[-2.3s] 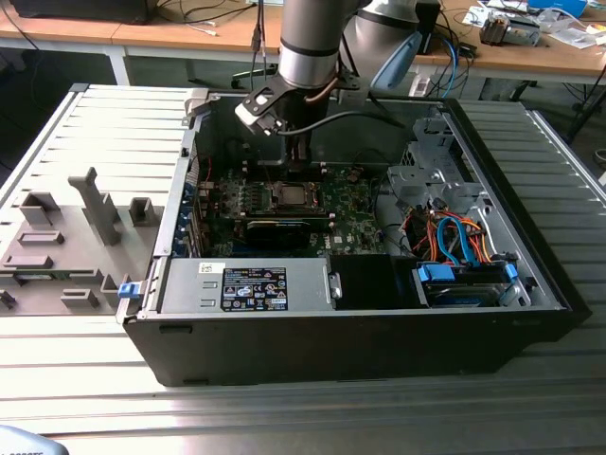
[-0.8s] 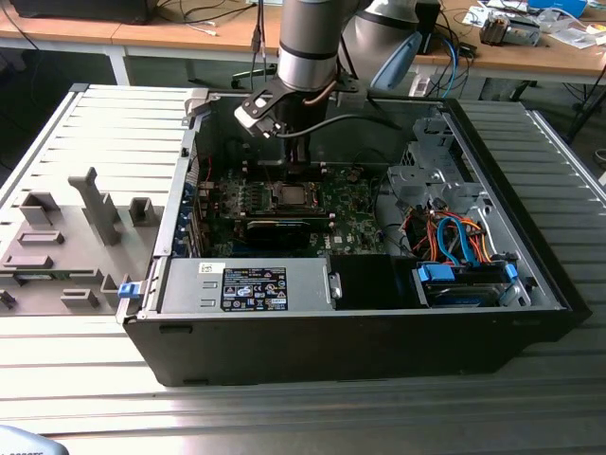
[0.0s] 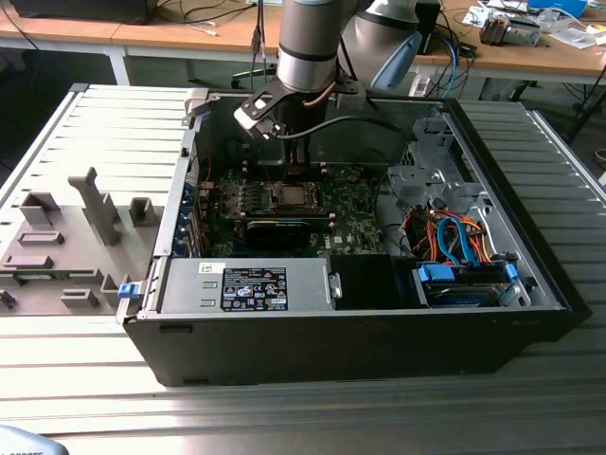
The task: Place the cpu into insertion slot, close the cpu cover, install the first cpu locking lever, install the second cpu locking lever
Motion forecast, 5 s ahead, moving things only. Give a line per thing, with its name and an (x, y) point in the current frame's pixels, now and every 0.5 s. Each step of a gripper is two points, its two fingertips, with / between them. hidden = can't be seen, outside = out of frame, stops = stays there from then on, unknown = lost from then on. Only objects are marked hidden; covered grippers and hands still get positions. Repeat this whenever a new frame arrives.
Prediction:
metal CPU socket cover: (274, 190) (274, 190) (274, 190) (274, 190) (274, 190) (274, 190) (274, 190) (275, 190) (280, 191) (286, 192) (290, 194)
gripper: (292, 185)/(292, 185) (291, 188)/(291, 188) (290, 189)/(290, 189) (290, 189)/(290, 189) (290, 190)/(290, 190) (289, 192)/(289, 191) (285, 194)/(285, 194) (284, 197)/(284, 197) (284, 198)/(284, 198) (290, 198)/(290, 197) (292, 193)/(291, 193)

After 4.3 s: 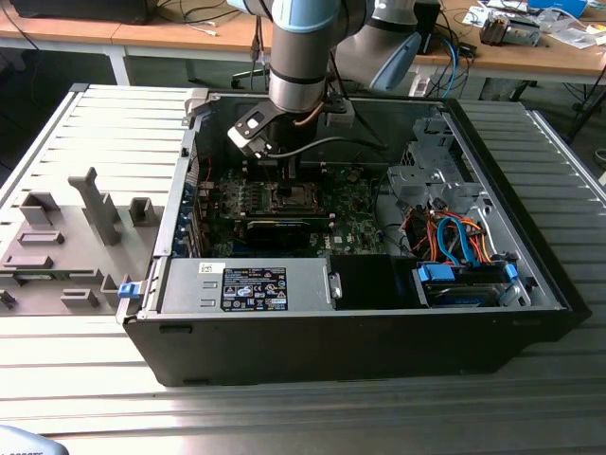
gripper: (287, 198)/(287, 198) (291, 196)/(291, 195) (292, 188)/(292, 188) (292, 179)/(292, 178) stops

